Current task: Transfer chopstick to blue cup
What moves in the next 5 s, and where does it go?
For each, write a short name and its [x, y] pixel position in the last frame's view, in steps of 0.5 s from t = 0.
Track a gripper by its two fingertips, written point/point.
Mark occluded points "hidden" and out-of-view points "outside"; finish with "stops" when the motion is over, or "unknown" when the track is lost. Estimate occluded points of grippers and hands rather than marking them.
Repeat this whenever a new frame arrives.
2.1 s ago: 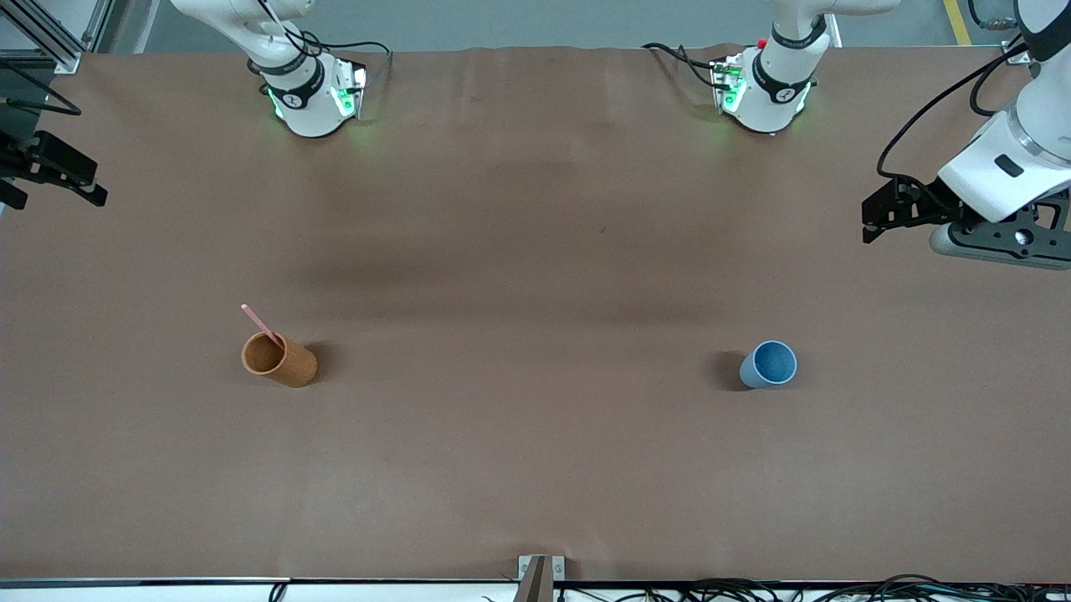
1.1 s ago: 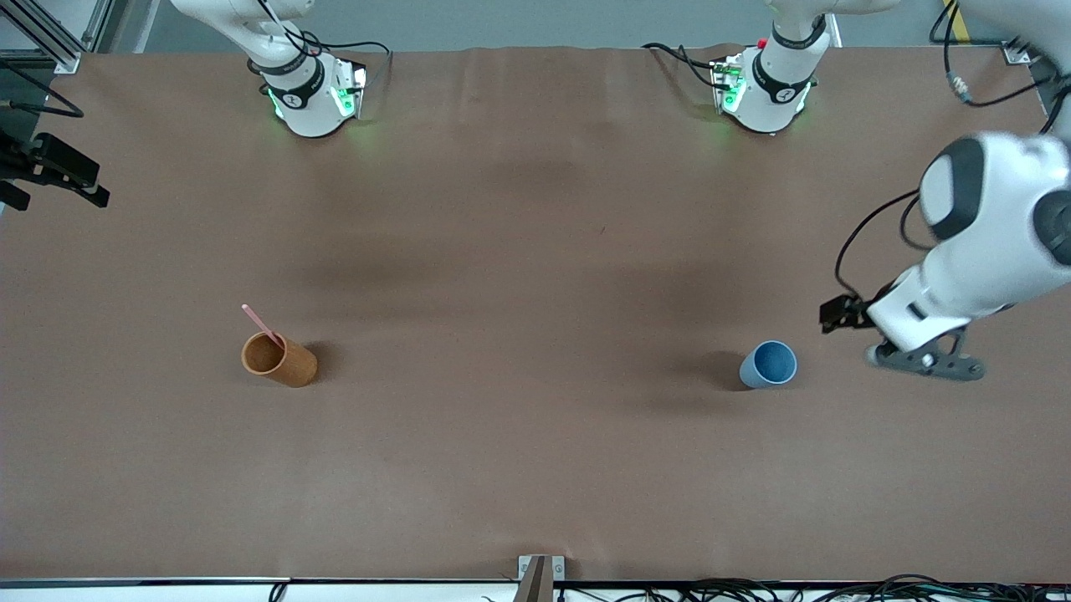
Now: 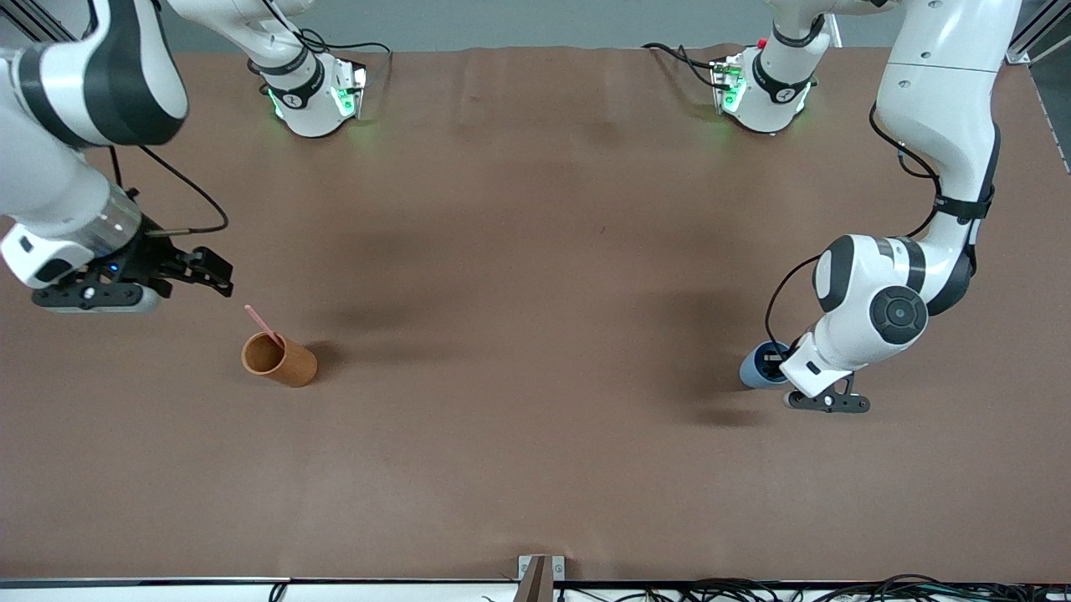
blue cup: [768, 365] [747, 365] [652, 334] [565, 314] [543, 310] stops
pink chopstick: [271, 336] [279, 340] [283, 353] [276, 364] [274, 365] [274, 364] [274, 363] [273, 363] [254, 357] [189, 310] [198, 262]
robot's left gripper: [769, 373]/[791, 374] [774, 375]/[776, 376] [650, 322]/[652, 321] [569, 301]/[571, 301] [560, 310]/[562, 309] [548, 316]/[572, 308] [593, 315]/[644, 303] [743, 286]/[806, 286] [869, 222]/[943, 230] stops
robot's right gripper: [172, 292]/[228, 291] [207, 306]/[251, 306] [234, 315]/[271, 314] [259, 319]/[295, 319] [246, 354]/[278, 354] [245, 377]/[271, 377] [246, 382]/[265, 381] [250, 383]/[255, 383] [217, 381]/[222, 381] [143, 318]/[150, 318] [95, 240]/[102, 241]

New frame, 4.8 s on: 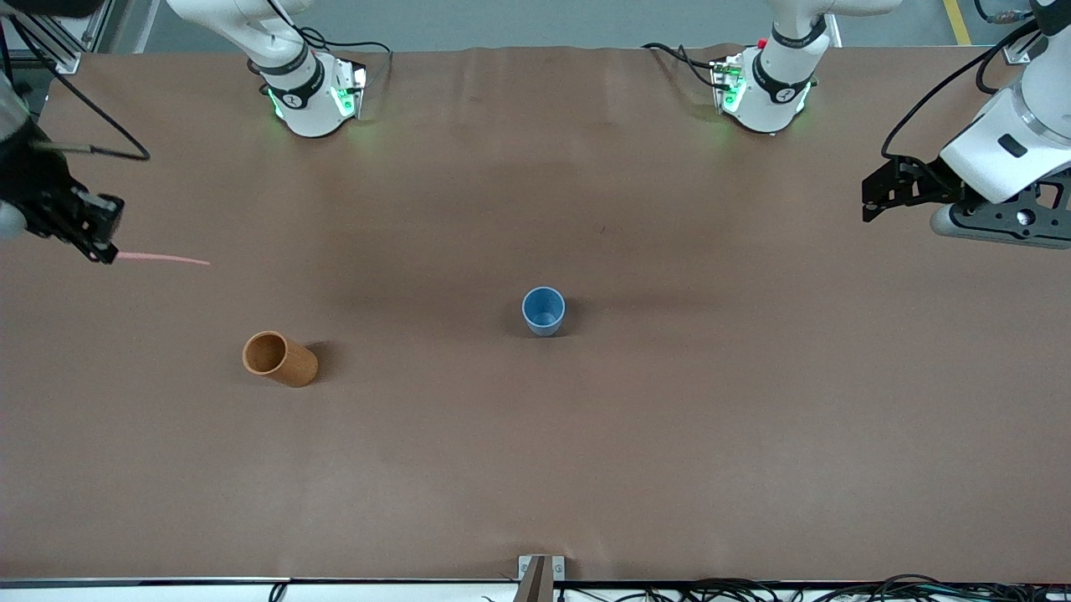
pink chopstick: [159, 258] [259, 269] [360, 281] [459, 293] [484, 298] [508, 303] [532, 308] [534, 324] stops
robot's left gripper: [867, 217]/[939, 226] [868, 217]/[940, 226] [866, 218]/[939, 228] [861, 217]/[932, 228] [865, 228]/[937, 239] [870, 230]/[942, 238] [870, 230]/[942, 238] [876, 231]/[950, 238] stops
robot's right gripper: [103, 257]/[111, 258] [110, 245]/[117, 246] [255, 272]/[261, 273] [426, 286]/[432, 287] [495, 287]/[500, 288] [509, 283]/[515, 284] [516, 297]/[521, 297] [517, 302]/[539, 305] [494, 310]/[549, 316] [431, 306]/[491, 314] [245, 277]/[312, 286]

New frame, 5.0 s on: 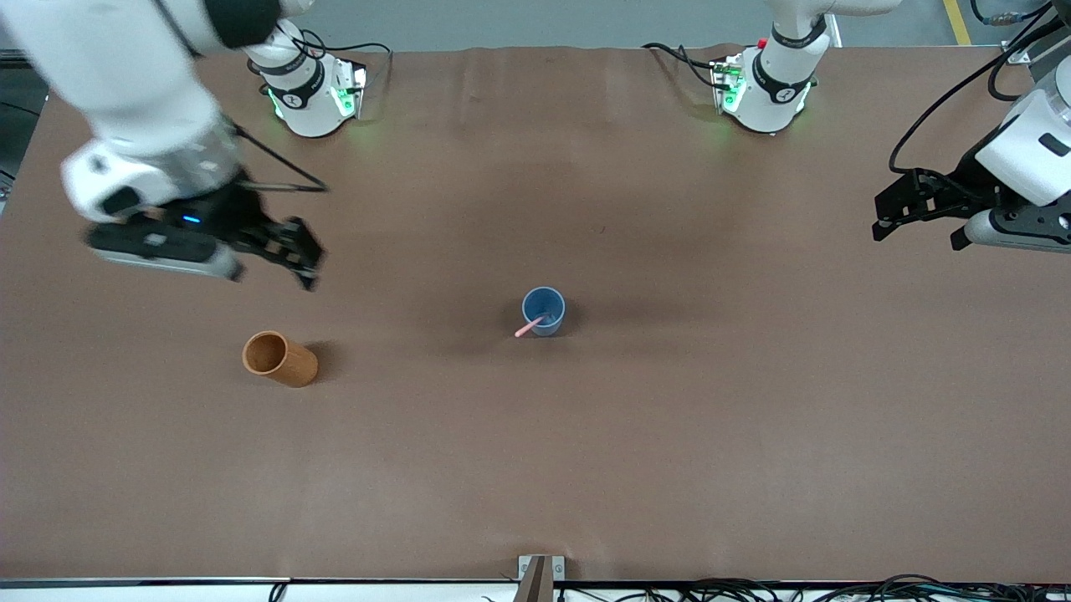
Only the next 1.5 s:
robot's right gripper: [239, 276]/[307, 284] [54, 190]/[129, 198] [14, 176]/[90, 180] [17, 200]/[93, 202]

